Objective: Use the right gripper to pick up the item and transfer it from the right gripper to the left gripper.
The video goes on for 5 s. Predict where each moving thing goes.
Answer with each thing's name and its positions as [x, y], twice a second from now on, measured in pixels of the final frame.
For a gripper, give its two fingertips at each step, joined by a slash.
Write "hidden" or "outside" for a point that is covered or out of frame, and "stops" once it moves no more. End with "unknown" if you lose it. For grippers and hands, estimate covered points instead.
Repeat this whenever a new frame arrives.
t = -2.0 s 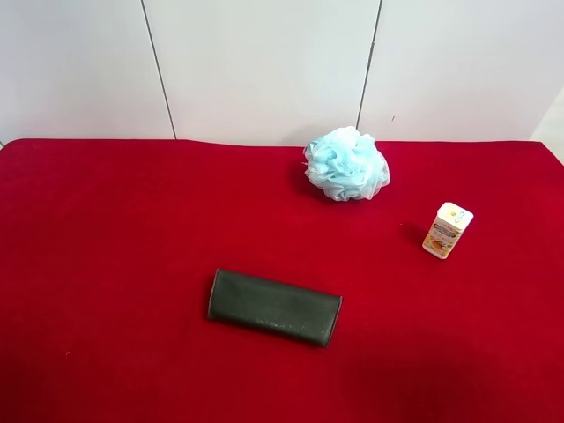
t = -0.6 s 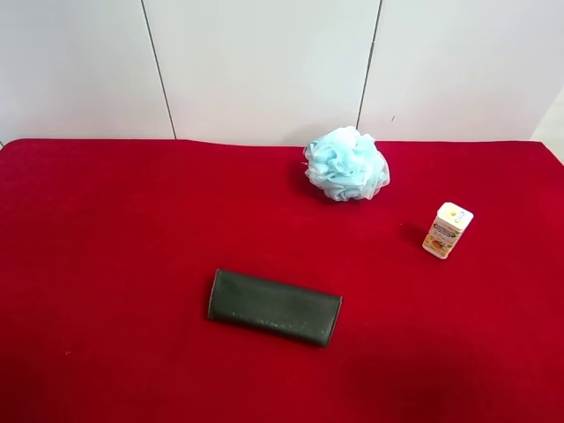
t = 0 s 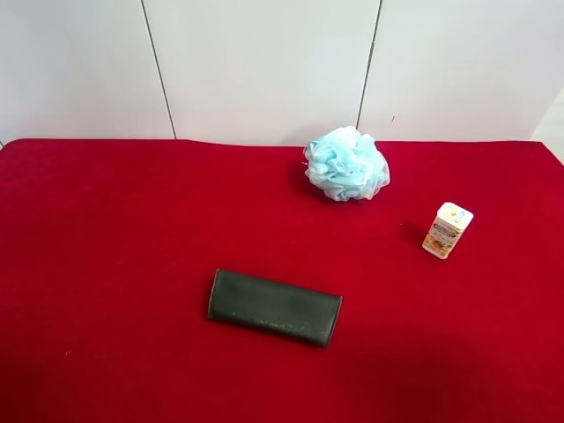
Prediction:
white and yellow Doublemint container: [448, 231] [448, 231] [448, 231] [448, 231] [448, 231] [448, 231] [448, 231] [448, 231] [448, 231] [457, 212] [467, 192]
right gripper: outside outside outside [471, 190]/[562, 208] [453, 196]/[538, 216] [428, 203]/[502, 228] [407, 209]/[471, 237] [413, 213]/[466, 237] [418, 217]/[462, 237] [432, 202]/[474, 218] [447, 186]/[487, 198]

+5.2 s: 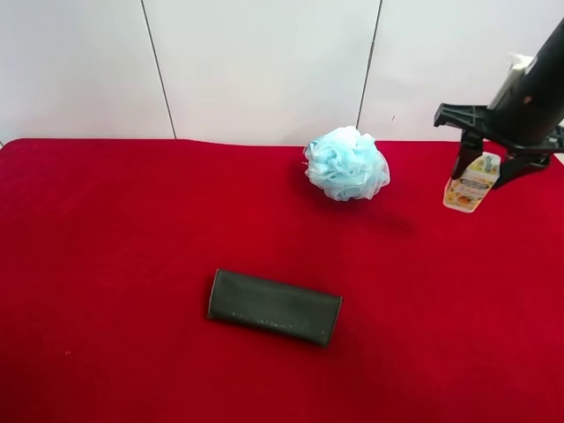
white and yellow Doublemint container: [472, 182] [472, 169] [414, 169] [332, 174] [263, 180] [238, 204] [232, 211] [220, 213] [213, 210] stops
left gripper: outside outside outside outside outside [98, 355]/[93, 255] [163, 323]/[154, 237] [205, 307]/[190, 218] [212, 287]/[193, 215] [217, 268]/[197, 219] [219, 266]/[198, 217]
right gripper: [454, 178]/[493, 188] [456, 166]/[499, 171] [405, 168]/[441, 168] [331, 179]/[356, 170] [271, 189]/[285, 174] [252, 214]/[261, 190] [251, 224]/[258, 192] [243, 228]/[249, 188] [233, 222]/[240, 182] [229, 220]/[236, 179] [218, 222]/[236, 167]

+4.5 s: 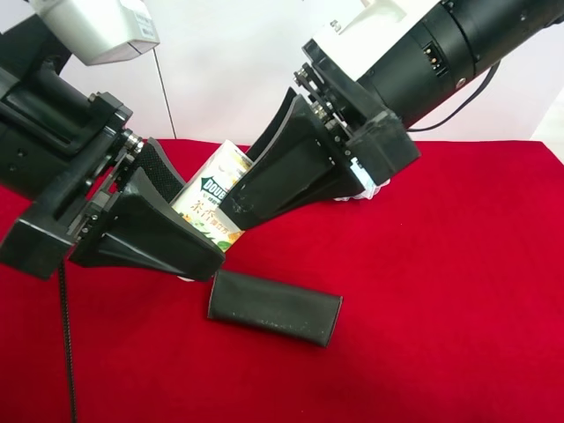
white and yellow Doublemint container: [212, 210] [213, 207] [214, 207] [214, 208] [214, 208] [214, 208] [214, 208] [214, 208] [211, 198] [176, 171] [144, 185]
left gripper: [217, 268]/[197, 219] [219, 265]/[198, 217] [219, 265]/[199, 217] [219, 266]/[199, 218] [219, 266]/[199, 218] [219, 266]/[199, 218] [219, 266]/[199, 218] [219, 266]/[199, 218] [219, 250]/[197, 207] [186, 211]/[164, 180] [152, 213]/[130, 191]
right gripper: [229, 220]/[236, 179] [218, 222]/[236, 166] [272, 187]/[293, 137] [416, 237]/[436, 165] outside outside outside outside outside outside outside

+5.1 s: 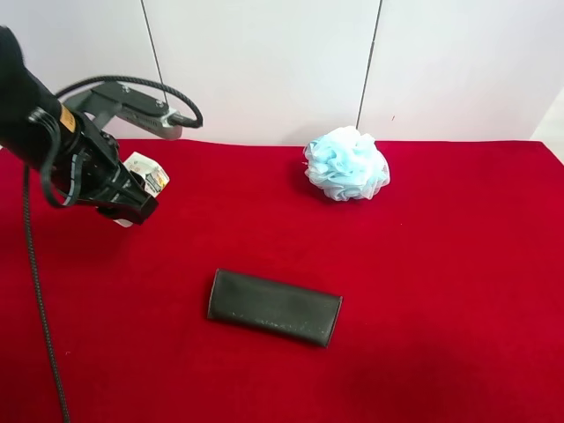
white and yellow Doublemint container: [137, 189] [152, 217] [160, 233] [162, 237] [165, 242] stops
left gripper: [144, 214]/[122, 194] [160, 240]/[136, 221] [169, 255]/[144, 236] [166, 251]/[133, 227] [164, 248]/[122, 218] [114, 236]/[81, 203] [4, 213]/[0, 181] outside outside outside outside

